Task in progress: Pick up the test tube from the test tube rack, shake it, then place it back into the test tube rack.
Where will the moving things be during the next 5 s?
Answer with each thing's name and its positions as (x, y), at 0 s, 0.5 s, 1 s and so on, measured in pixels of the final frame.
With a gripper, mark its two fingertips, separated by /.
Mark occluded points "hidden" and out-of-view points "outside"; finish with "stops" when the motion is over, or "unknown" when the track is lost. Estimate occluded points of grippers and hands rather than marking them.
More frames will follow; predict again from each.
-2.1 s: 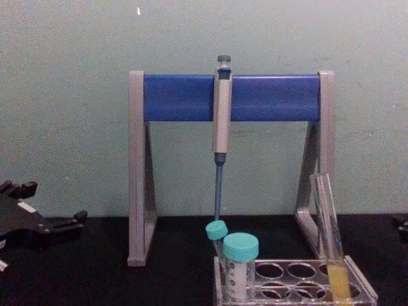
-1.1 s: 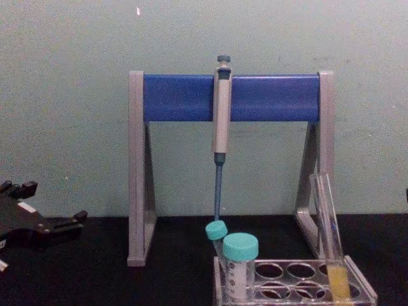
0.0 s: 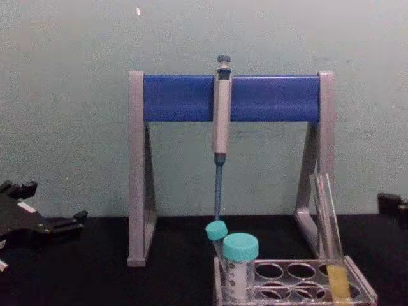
glass test tube with yellow liquid: (332, 246) (332, 246) (332, 246) (332, 246) (332, 246) (333, 246) (335, 245) (337, 244) (337, 243) (339, 235) (342, 211)
robot's right gripper: (384, 198)/outside (340, 213)/(377, 182) (320, 224)/(354, 195) (313, 227)/(346, 198) (311, 225)/(344, 197) (313, 223)/(342, 198) (321, 216)/(335, 204) (325, 213)/(334, 206) (326, 213)/(334, 206) (325, 203)/(333, 196) (330, 173)/(339, 167)

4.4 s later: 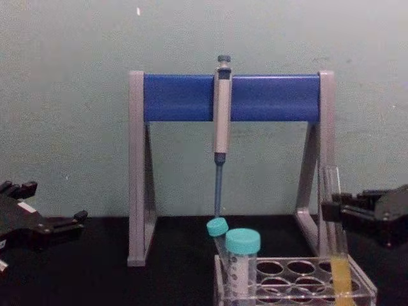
glass test tube with yellow liquid: (338, 240) (341, 216) (345, 188) (347, 159) (335, 148) (337, 148) (348, 156) (358, 156) (355, 143) (324, 134) (332, 145)
robot's right gripper: (326, 208)/(334, 201) (329, 182)/(337, 175) (337, 141)/(346, 136) (342, 118)/(351, 113) (334, 106)/(344, 101) (304, 100)/(313, 96) (312, 108)/(321, 103) (369, 113)/(378, 108) (346, 102)/(355, 98) (315, 86)/(324, 83) (328, 99)/(335, 95)

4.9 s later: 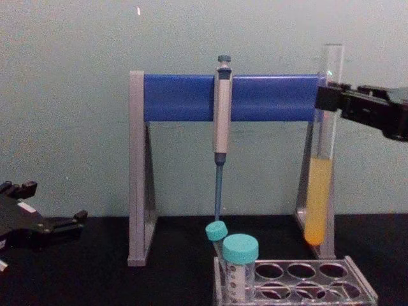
glass test tube with yellow liquid: (323, 144) (365, 150) (337, 140) (318, 136) (332, 156) (339, 170) (347, 185) (351, 195) (349, 202) (347, 211) (346, 220)
robot's right gripper: (320, 94)/(328, 91) (362, 100)/(370, 96) (345, 87)/(353, 84) (308, 87)/(315, 83) (338, 106)/(345, 102) (351, 123)/(358, 118) (346, 142)/(353, 136) (344, 147)/(351, 141) (342, 154)/(349, 149) (338, 163)/(345, 158) (339, 176)/(346, 170)

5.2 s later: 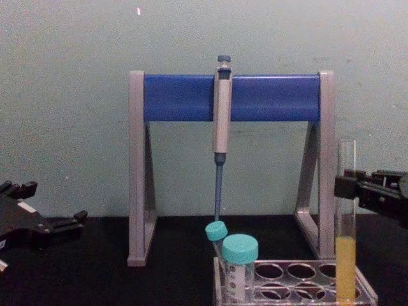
glass test tube with yellow liquid: (346, 225) (346, 234) (344, 242) (343, 244) (343, 246) (340, 246) (336, 246) stops
robot's right gripper: (338, 182)/(345, 177) (337, 194)/(344, 188) (336, 207)/(342, 201) (334, 216)/(341, 210) (335, 217)/(341, 211) (335, 218)/(342, 212) (333, 219)/(342, 212) (325, 224)/(346, 206) (323, 228)/(350, 203) (336, 179)/(368, 158) (398, 154)/outside

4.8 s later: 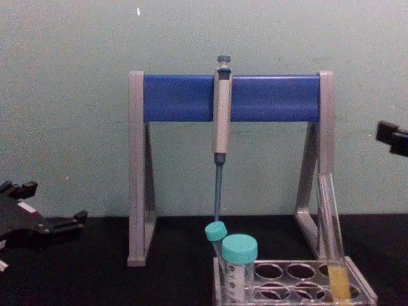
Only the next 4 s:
robot's right gripper: (382, 129)/outside (400, 210)/outside (399, 223)/outside stops

